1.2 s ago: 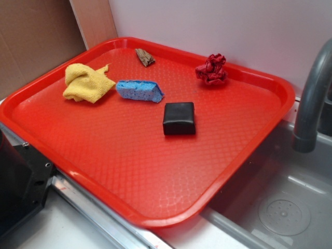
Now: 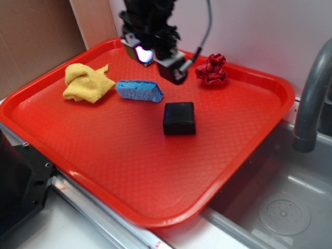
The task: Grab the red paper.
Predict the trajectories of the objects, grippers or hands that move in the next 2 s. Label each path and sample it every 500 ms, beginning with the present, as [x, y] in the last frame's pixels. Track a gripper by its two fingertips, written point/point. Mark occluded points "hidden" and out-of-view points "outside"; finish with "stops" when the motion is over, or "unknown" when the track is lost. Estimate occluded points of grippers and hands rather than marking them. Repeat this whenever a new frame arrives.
crumpled red paper: [212, 70] [212, 70] [212, 70] [190, 65] [177, 62]
robot's right gripper: [148, 61]/[176, 75] [189, 66]/[217, 79] [197, 60]/[224, 73] [199, 70]/[221, 80] [133, 30]/[155, 38]

